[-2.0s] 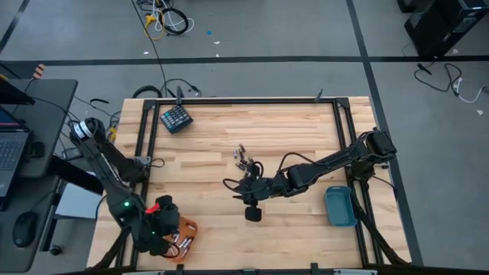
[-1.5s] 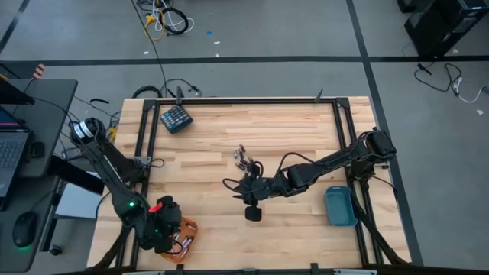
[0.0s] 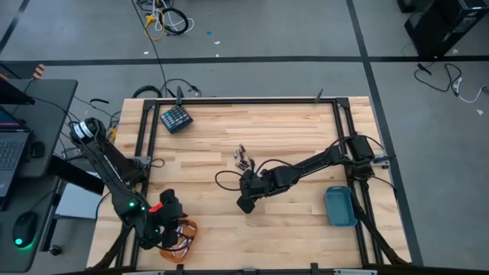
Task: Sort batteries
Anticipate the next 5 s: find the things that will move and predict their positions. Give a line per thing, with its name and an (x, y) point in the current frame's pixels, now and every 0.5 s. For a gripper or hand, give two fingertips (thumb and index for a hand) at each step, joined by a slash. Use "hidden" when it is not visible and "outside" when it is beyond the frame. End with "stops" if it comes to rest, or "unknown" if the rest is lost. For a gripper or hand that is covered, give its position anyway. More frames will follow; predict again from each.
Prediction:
robot's left gripper: (188, 217)/(189, 221) (189, 216)/(189, 220) (189, 215)/(189, 219) (189, 214)/(190, 218) (189, 213)/(190, 218) (190, 212)/(191, 216) (191, 212)/(192, 216) (192, 211)/(193, 215) (196, 208)/(196, 212) (204, 205)/(205, 209) (210, 202)/(210, 206)
robot's right gripper: (245, 195)/(248, 192) (245, 193)/(248, 190) (246, 194)/(248, 191) (246, 196)/(248, 194) (244, 195)/(245, 193) (250, 207)/(250, 203) (249, 198)/(250, 191) (253, 197)/(254, 191) (253, 195)/(253, 194) (242, 198)/(242, 198) (223, 200)/(223, 200)

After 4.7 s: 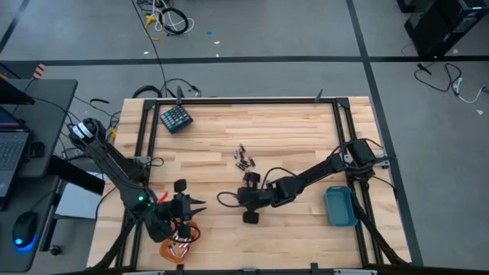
silver battery: hidden hidden hidden hidden hidden (211, 209) (198, 222) (177, 231) (179, 232) stops
robot's left gripper: (206, 203)/(206, 207) (212, 200)/(212, 204) (215, 201)/(215, 205) (216, 201)/(216, 205) (216, 201)/(216, 202) (213, 211)/(213, 212) (193, 230)/(193, 230) (174, 233)/(174, 234) (175, 230)/(176, 235) (181, 219)/(182, 224) (183, 214)/(183, 218)
robot's right gripper: (238, 198)/(238, 198) (218, 201)/(218, 201) (217, 202)/(217, 202) (217, 202)/(217, 202) (217, 203)/(217, 201) (218, 209)/(218, 205) (222, 207)/(221, 203) (222, 203)/(222, 199) (222, 192)/(223, 188) (235, 154)/(237, 152) (236, 150)/(238, 148)

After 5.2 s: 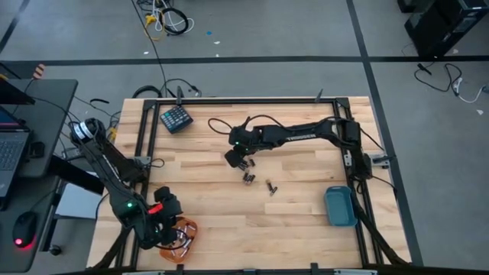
silver battery: hidden hidden hidden hidden hidden hidden hidden (207, 199) (205, 212) (180, 193) (181, 180)
black battery: hidden hidden hidden hidden hidden hidden (279, 113) (287, 105) stops
robot's left gripper: (183, 213)/(184, 217) (184, 212)/(185, 217) (184, 212)/(185, 216) (185, 211)/(185, 215) (185, 211)/(185, 215) (186, 210)/(186, 214) (189, 206)/(190, 210) (194, 205)/(195, 210) (202, 206)/(204, 215) (205, 207)/(206, 215) (193, 190)/(196, 198)
robot's right gripper: (235, 151)/(237, 149) (235, 154)/(237, 152) (235, 155)/(237, 153) (233, 155)/(236, 152) (232, 157)/(236, 154) (234, 164)/(235, 162) (229, 169)/(229, 169) (210, 201)/(210, 200) (209, 215)/(209, 215) (209, 214)/(209, 214) (216, 200)/(216, 200)

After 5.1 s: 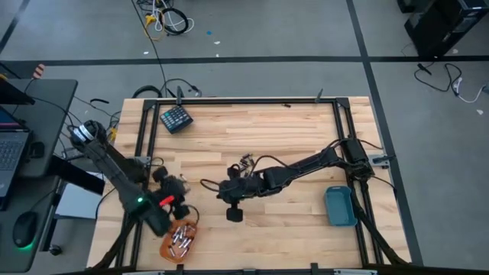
silver battery: (183, 178) (191, 170) (200, 161) hidden hidden hidden hidden (236, 123) (236, 117) (236, 114) (235, 111)
robot's left gripper: (186, 182)/(190, 188) (173, 171)/(177, 177) (175, 179)/(176, 187) (169, 170)/(172, 178) stops
robot's right gripper: (217, 198)/(217, 198) (214, 176)/(214, 176) (200, 148)/(200, 148) (204, 153)/(204, 153) (212, 147)/(212, 147) (219, 146)/(219, 146) (235, 120)/(235, 120) (233, 117)/(233, 117) (237, 113)/(237, 113) (232, 115)/(232, 115) (228, 112)/(228, 112)

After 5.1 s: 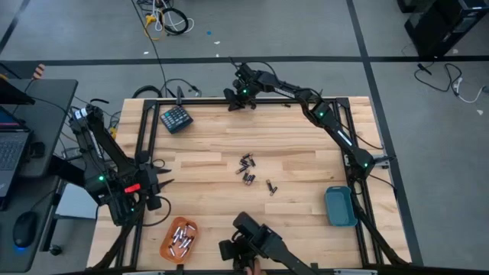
robot's right gripper: (228, 111)/(228, 111) (230, 105)/(230, 105) (233, 110)/(233, 110) (233, 109)/(233, 109) (233, 108)/(233, 108) (234, 109)/(234, 109) (235, 113)/(235, 113) (236, 112)/(236, 112) (236, 114)/(236, 114) (240, 108)/(240, 108) (240, 114)/(240, 114)

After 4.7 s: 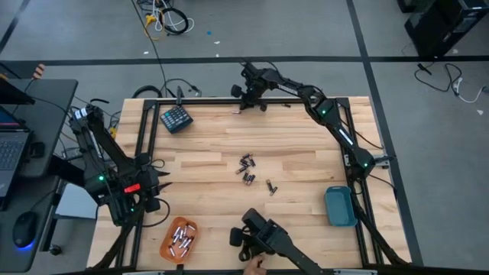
silver battery: (236, 112) (235, 115) (232, 119) stops
human hand: (251, 261)/(262, 256) (257, 269)/(266, 261) (256, 270)/(266, 263) outside outside outside outside outside outside outside outside
robot's left gripper: (170, 174)/(172, 182) (170, 174)/(172, 182) (171, 174)/(173, 182) (178, 163)/(180, 170) (203, 170)/(203, 174) (220, 142)/(220, 143) (215, 134)/(216, 135) (226, 121)/(226, 122) (218, 107)/(218, 107) (194, 98)/(194, 98) (186, 105)/(186, 105)
robot's right gripper: (240, 109)/(240, 109) (239, 117)/(240, 117) (237, 116)/(237, 116) (232, 103)/(233, 103) (244, 92)/(244, 91) (243, 104)/(243, 104) (243, 112)/(243, 112) (244, 114)/(244, 114) (250, 111)/(250, 111) (233, 110)/(233, 109) (228, 114)/(229, 114)

